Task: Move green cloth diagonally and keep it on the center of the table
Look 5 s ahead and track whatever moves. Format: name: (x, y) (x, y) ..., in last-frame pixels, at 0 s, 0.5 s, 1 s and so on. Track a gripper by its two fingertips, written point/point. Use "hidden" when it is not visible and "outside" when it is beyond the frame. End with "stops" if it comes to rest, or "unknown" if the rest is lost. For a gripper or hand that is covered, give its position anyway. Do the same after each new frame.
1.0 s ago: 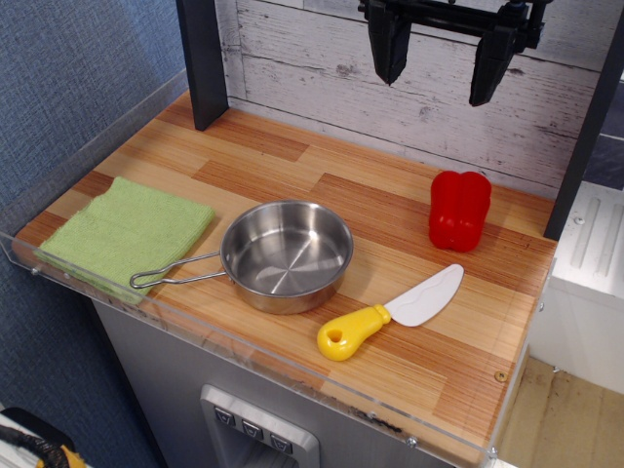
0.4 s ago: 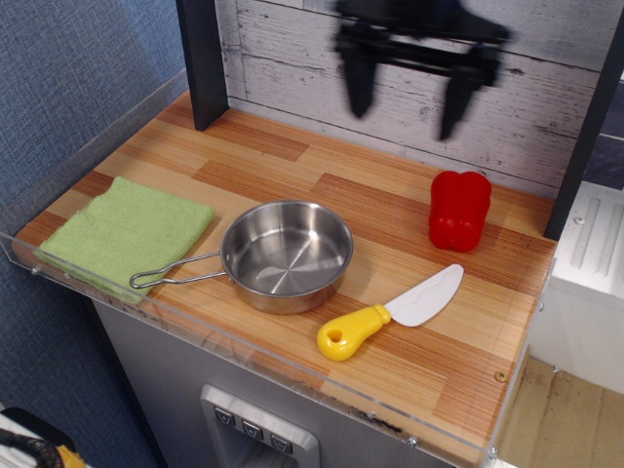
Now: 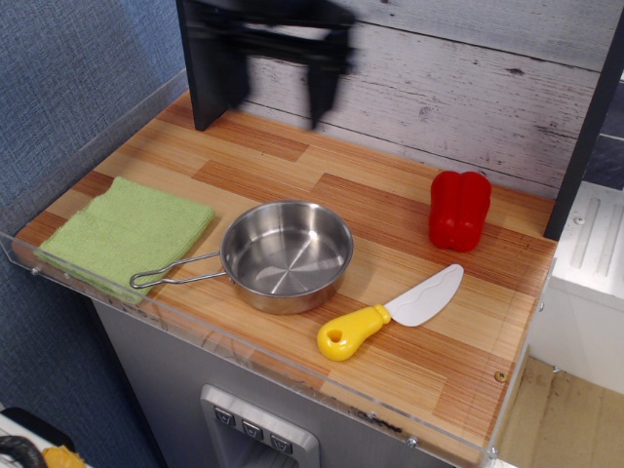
green cloth: (128, 237) (128, 237) (128, 237) (128, 237) (128, 237) (128, 231) (136, 216) (197, 189) (258, 162) (271, 157) (293, 164)
black robot gripper: (236, 109)/(315, 129) (125, 130)/(187, 156) (99, 176)/(150, 204) (108, 212)/(158, 240) (99, 234)/(152, 260) (109, 238)/(158, 264) (119, 229)/(169, 252) (181, 203)/(232, 217) (243, 174)/(290, 185) (256, 153)/(303, 167) (287, 97)/(342, 105)

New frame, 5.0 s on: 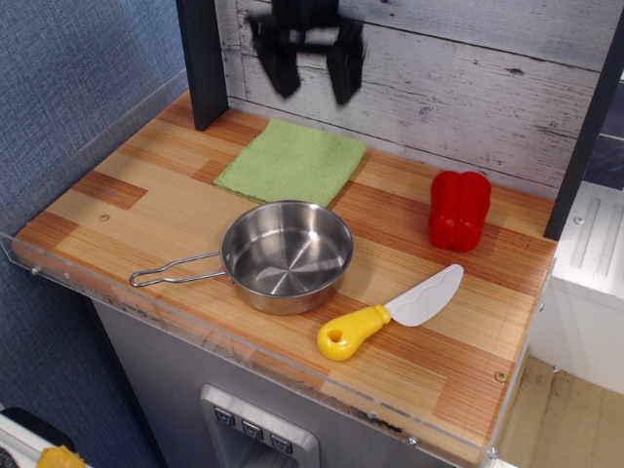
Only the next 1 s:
black robot gripper: (287, 97)/(342, 105) (263, 10)/(331, 17) (224, 29)/(299, 41)

